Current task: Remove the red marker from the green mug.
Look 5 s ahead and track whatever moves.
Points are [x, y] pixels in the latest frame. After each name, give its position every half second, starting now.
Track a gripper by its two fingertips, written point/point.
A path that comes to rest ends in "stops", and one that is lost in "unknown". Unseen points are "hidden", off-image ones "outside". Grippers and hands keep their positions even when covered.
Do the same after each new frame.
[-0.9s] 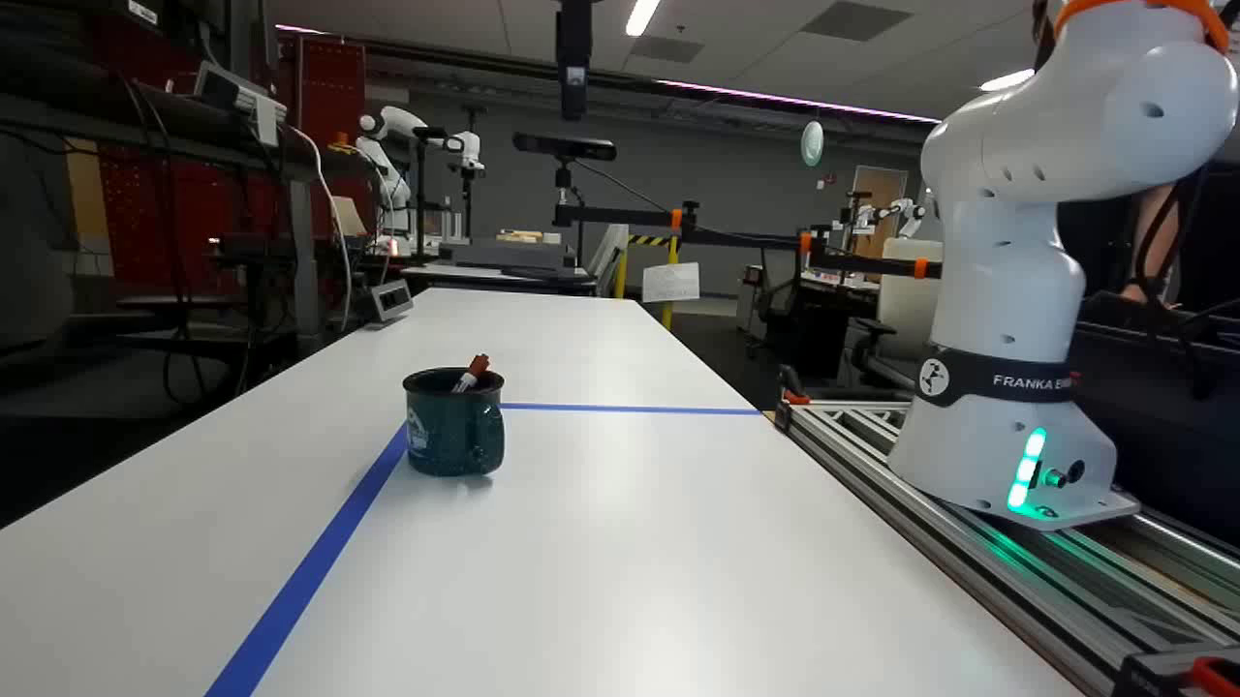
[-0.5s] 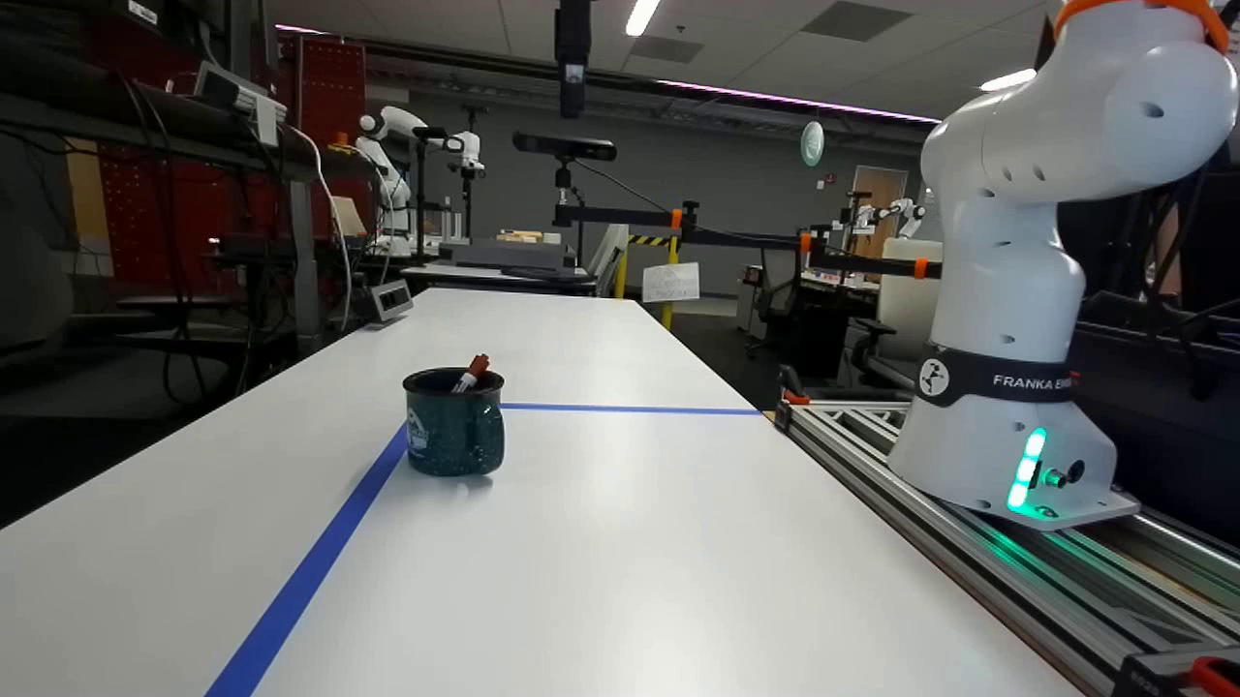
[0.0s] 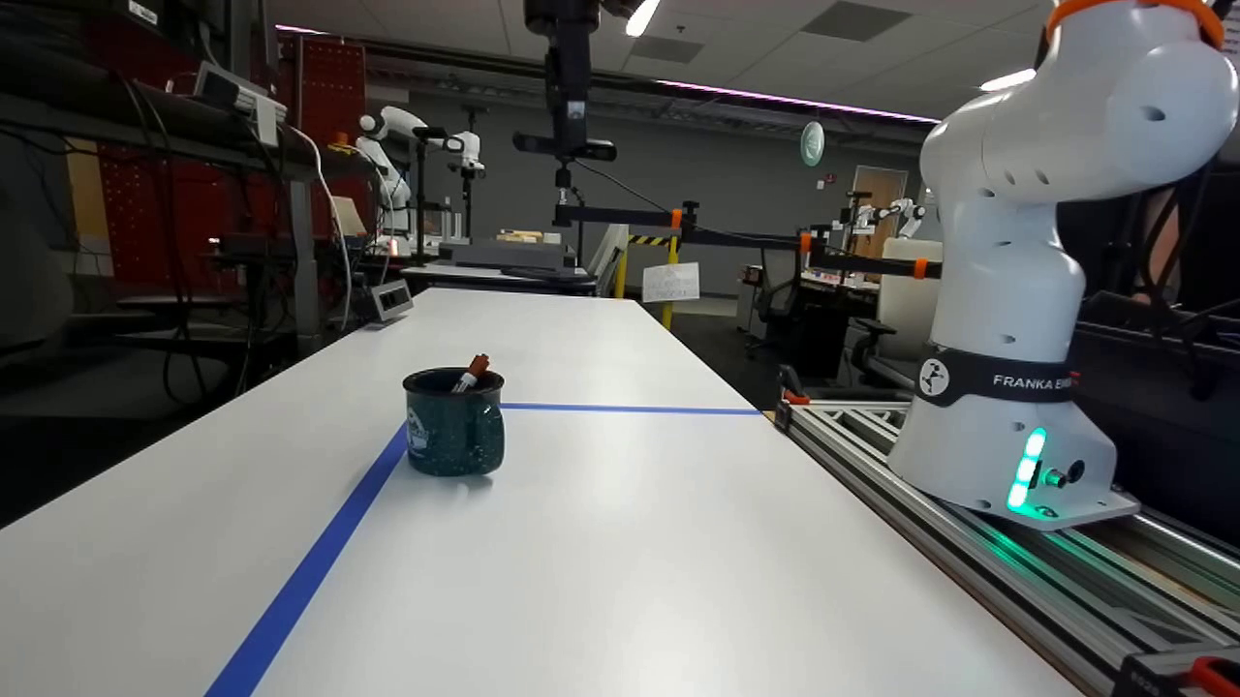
gripper: [564, 154]/[576, 150] [540, 232]/[567, 229] [518, 255]/[549, 255] [513, 280]/[547, 282] [505, 284]/[542, 286] [482, 288]/[528, 291] [470, 319]/[521, 325] [453, 341]/[506, 349] [467, 356]/[494, 361] stops

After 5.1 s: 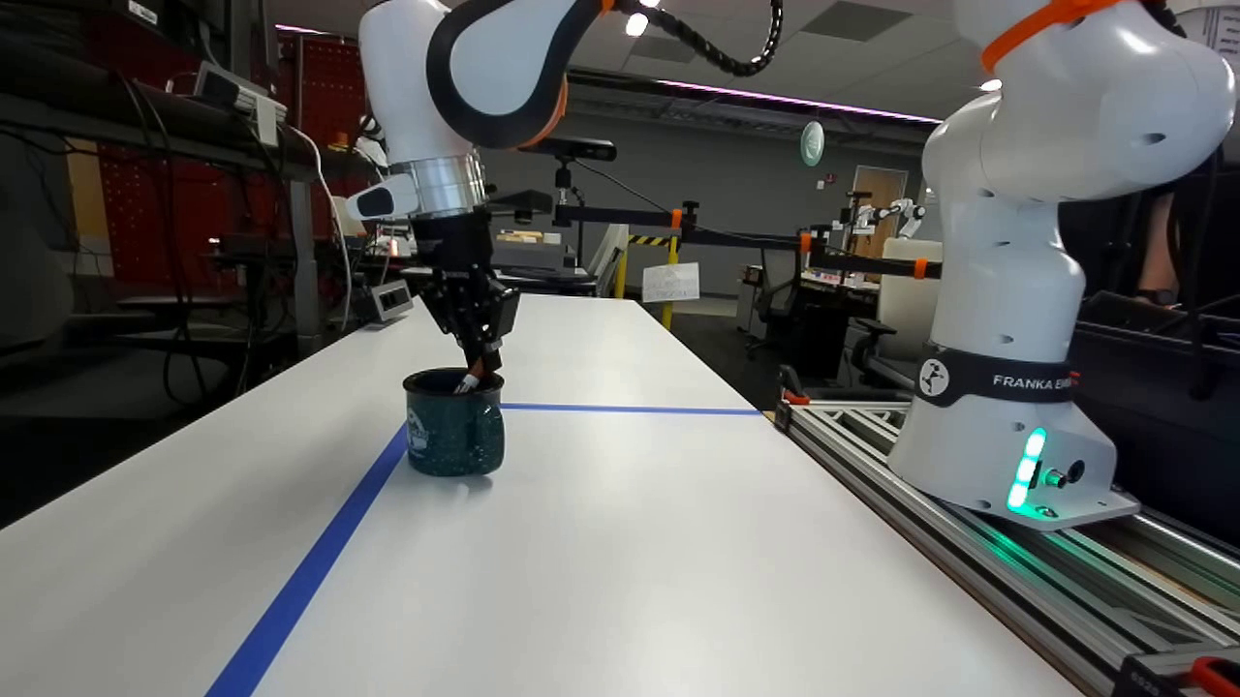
red marker: [455, 397] [448, 381] [424, 325] [427, 348] [430, 371] [481, 422] [539, 477] [541, 490] [535, 498] [529, 504] [518, 505]
gripper: [478, 366]/[495, 369] [469, 346]/[480, 348] [442, 273]/[454, 276] [420, 240]/[436, 243] [433, 299]/[453, 301] [477, 396]/[500, 393] [521, 431]/[541, 425] [524, 436]/[542, 429] [517, 431]/[547, 419] [476, 422]/[557, 394] [444, 369]/[534, 358]

